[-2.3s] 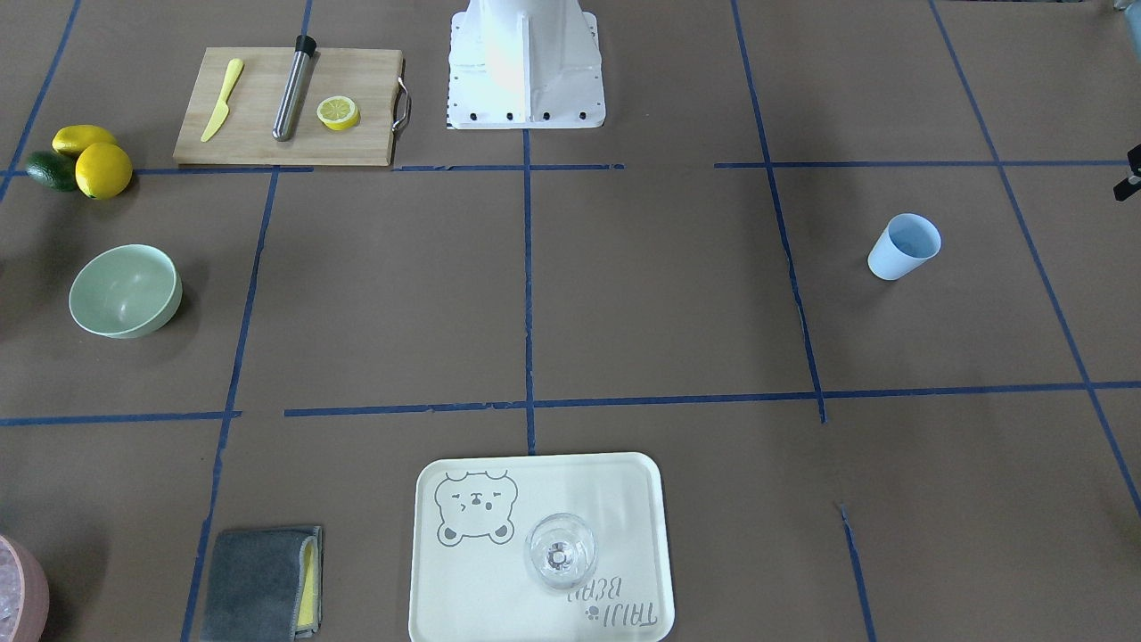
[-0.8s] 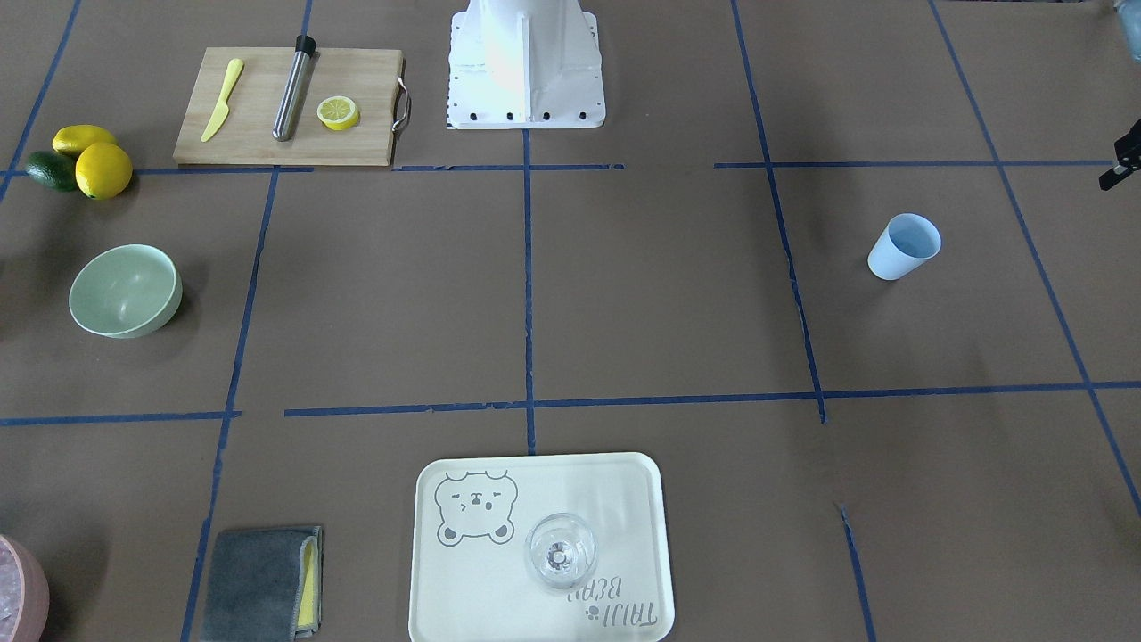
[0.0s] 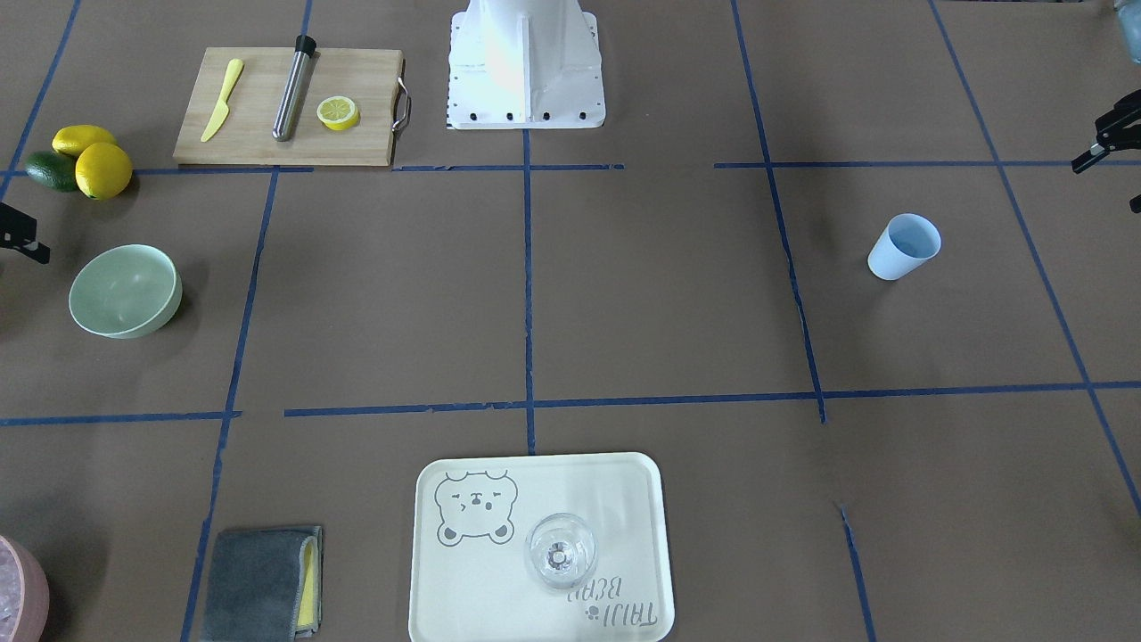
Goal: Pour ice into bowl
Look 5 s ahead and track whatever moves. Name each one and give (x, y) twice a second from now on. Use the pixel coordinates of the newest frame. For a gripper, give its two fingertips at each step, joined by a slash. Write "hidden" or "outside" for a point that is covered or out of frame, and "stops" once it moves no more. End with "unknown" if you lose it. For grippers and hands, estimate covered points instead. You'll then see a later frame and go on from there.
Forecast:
pale green bowl: (125, 292) (126, 292) (128, 291) (218, 281) (413, 262) (498, 263) (583, 264) (603, 264) stops
robot's left gripper: (1131, 207)/(1077, 171) (1128, 205)/(1074, 167) (1128, 204)/(1074, 166) (1127, 203)/(1073, 165) (1127, 203)/(1074, 165) (1120, 197)/(1068, 153) (1109, 191)/(1060, 146) (1074, 215)/(1017, 181) (1027, 213)/(975, 191) (1007, 209)/(954, 193) (962, 204)/(910, 194)
robot's right gripper: (44, 257)/outside (102, 294)/(40, 303) (106, 308)/(82, 311) (159, 296)/(155, 296) (385, 273)/(382, 273) (542, 267)/(539, 267) (573, 261)/(561, 260) (593, 256)/(544, 250) (484, 279)/(435, 267) (474, 277)/(424, 265) (469, 276)/(420, 265)

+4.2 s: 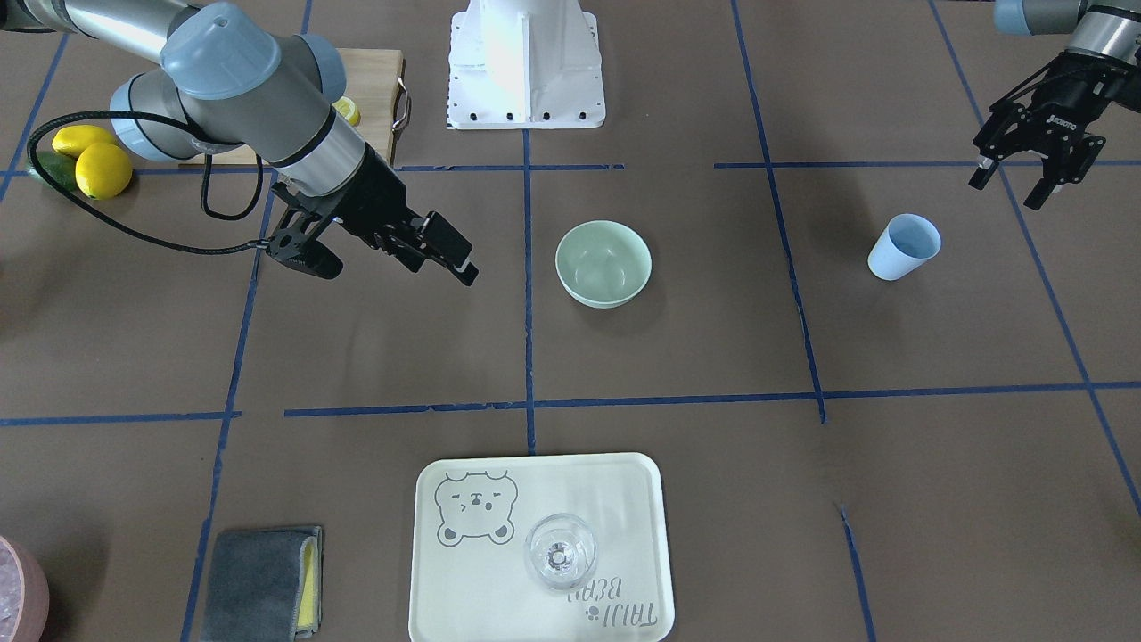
light blue cup: (904, 246) (904, 246) (904, 246) (904, 246) (904, 246) (904, 247) (907, 249) (909, 252) (910, 255) (911, 258) (831, 238)
robot's left gripper: (1029, 209)/(976, 190) (978, 208)/(927, 196) (951, 202)/(896, 194) (934, 204)/(877, 199) (923, 217)/(866, 213) (937, 229)/(881, 228) (937, 242)/(881, 242) (938, 257)/(882, 260) (931, 275)/(874, 279) (931, 284)/(887, 287) (874, 271)/(825, 270)

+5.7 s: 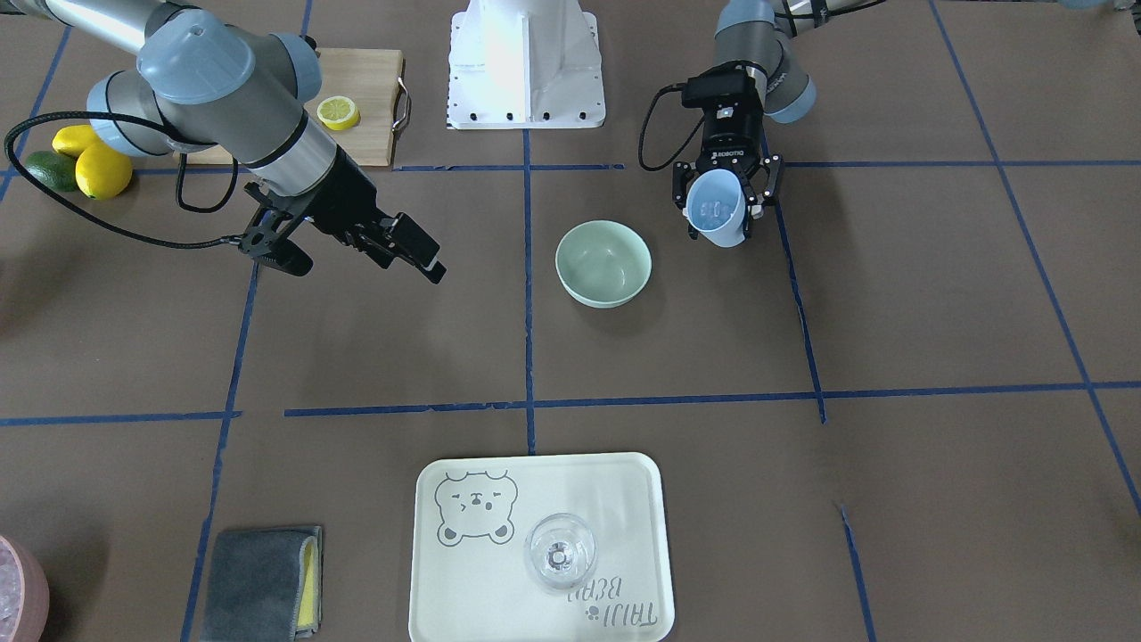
light blue cup: (717, 209) (671, 213) (662, 224) (659, 235) (658, 239) (679, 237) (724, 232) (768, 227) (844, 229) (934, 232) (957, 236)
clear ice cubes: (715, 212) hidden hidden (597, 269) stops
robot's left gripper: (744, 238)/(696, 239) (688, 235)/(658, 242) (650, 251)/(639, 257) (656, 264)/(665, 267) (656, 260)/(668, 263) (665, 263)/(664, 265) (722, 250)/(687, 253) (796, 248)/(749, 254) (846, 258)/(803, 268) (953, 256)/(910, 263) (969, 260)/(926, 266)
robot's right gripper: (439, 278)/(392, 264) (429, 283)/(382, 268) (423, 289)/(376, 273) (423, 291)/(376, 275) (423, 290)/(377, 275) (424, 291)/(377, 275) (425, 292)/(378, 277) (423, 294)/(376, 278) (427, 295)/(380, 280) (433, 290)/(386, 276) (442, 286)/(395, 273)

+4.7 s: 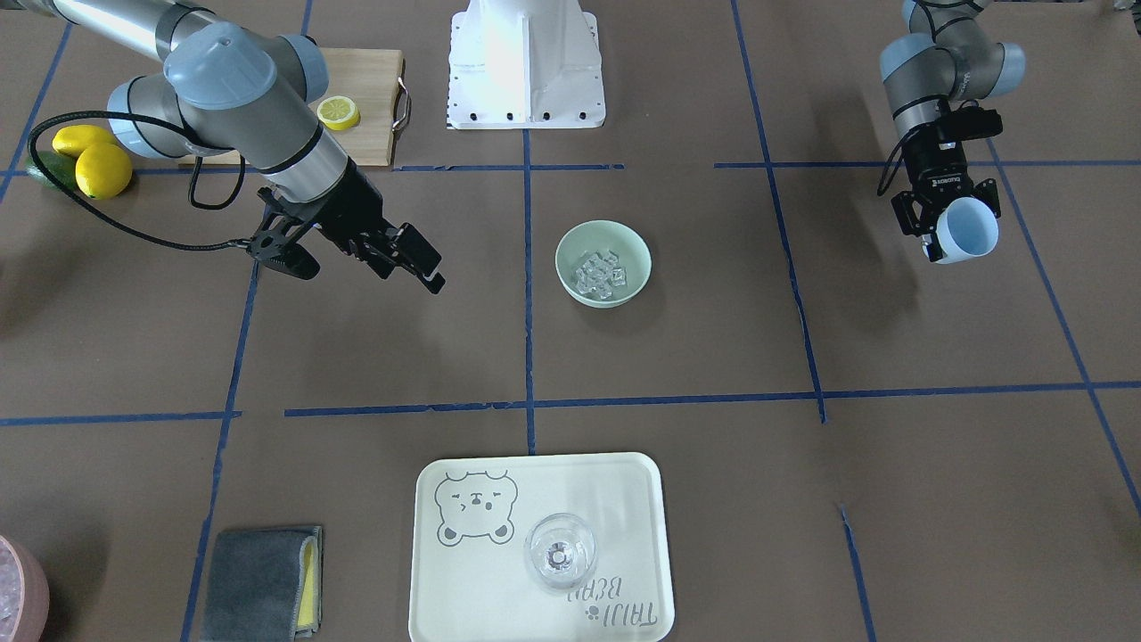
light blue cup: (963, 230) (954, 239) (945, 248) (942, 248) (939, 248) (936, 246) stops
robot's left gripper: (980, 255)/(936, 262) (959, 267)/(917, 272) (966, 271)/(923, 278) (959, 273)/(918, 278) (955, 271)/(914, 275) (950, 264)/(896, 267) (958, 250)/(902, 248) (951, 236)/(894, 228) (947, 209)/(890, 193) (967, 194)/(913, 173) (1012, 193)/(957, 171)
robot's right gripper: (438, 288)/(391, 275) (443, 286)/(396, 273) (445, 285)/(398, 272) (446, 284)/(399, 271) (447, 281)/(400, 269) (449, 275)/(402, 263) (452, 270)/(406, 258) stops

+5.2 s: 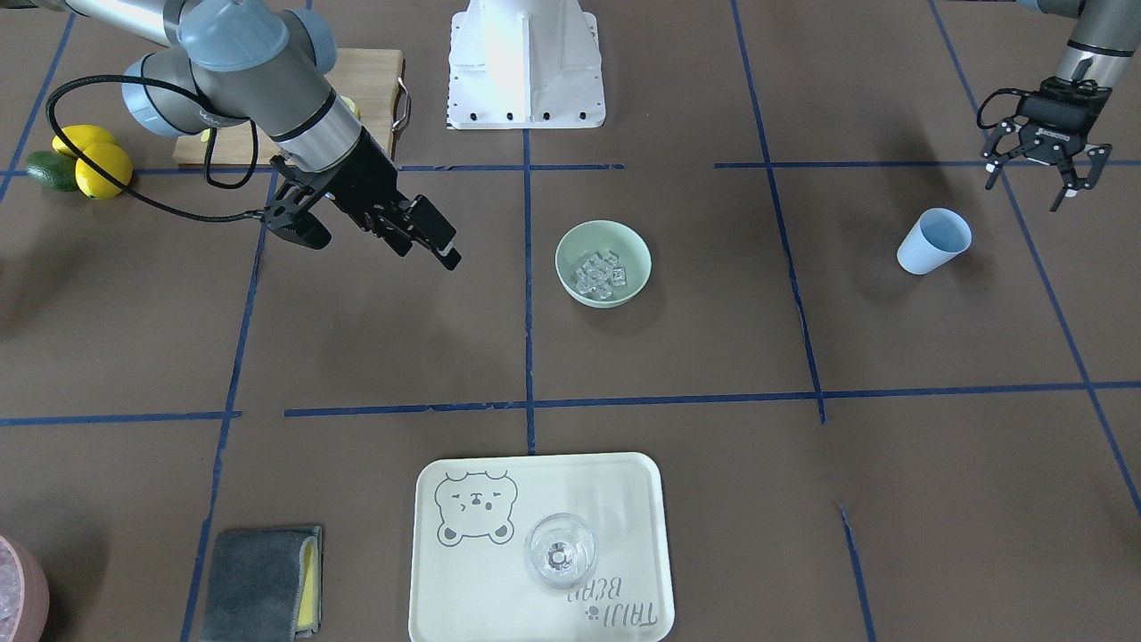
pale green bowl: (603, 264) (603, 264) (603, 264) (603, 264) (588, 262) (544, 256) (499, 251) (400, 253) (245, 263) (160, 268) (144, 270)
clear ice cubes: (599, 275) (599, 275) (599, 275) (599, 275) (586, 273) (545, 268) (504, 263) (411, 264) (261, 271) (179, 275) (164, 275)
robot's left gripper: (1049, 209)/(990, 189) (1126, 264)/(1052, 245) outside/(1108, 254) outside/(1106, 240) outside/(1105, 225) stops
robot's right gripper: (454, 265)/(409, 253) (460, 263)/(415, 251) (483, 250)/(437, 241) (542, 237)/(492, 228) (587, 257)/(535, 246) (564, 259)/(550, 257) (518, 258)/(514, 258) (347, 254)/(343, 254) (189, 271)/(185, 272) (123, 281)/(119, 281) (124, 278)/(104, 282)

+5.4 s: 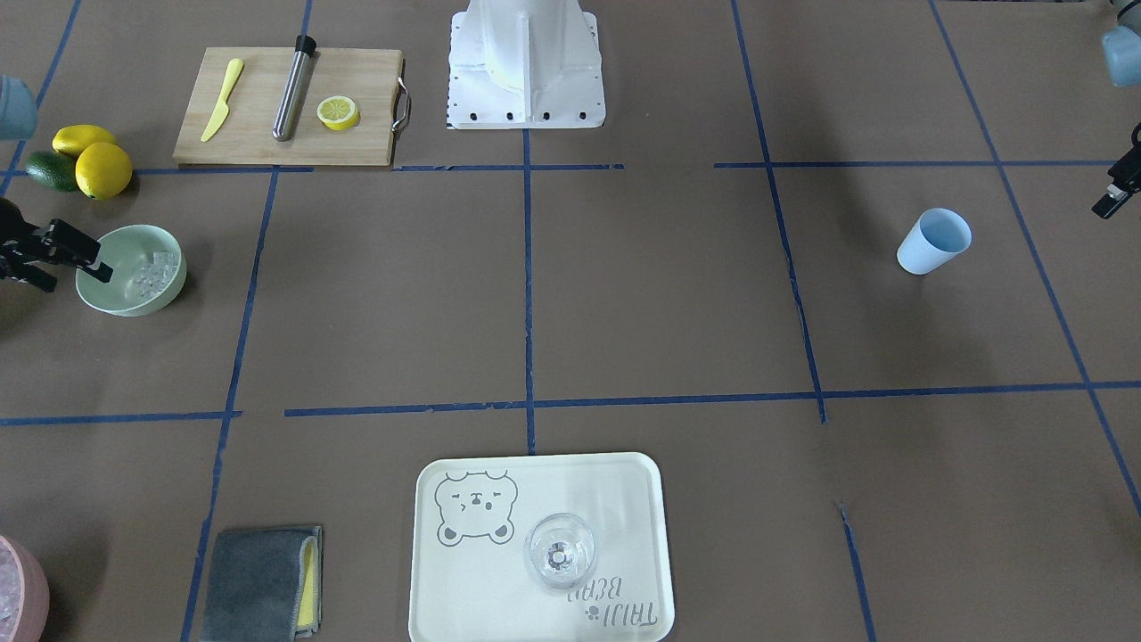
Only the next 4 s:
robot's left gripper: outside/(1101, 216) outside/(1101, 217) outside/(1089, 237) outside/(1139, 243) outside outside stops
robot's right gripper: (108, 278)/(61, 286) (9, 276)/outside outside outside outside outside outside stops

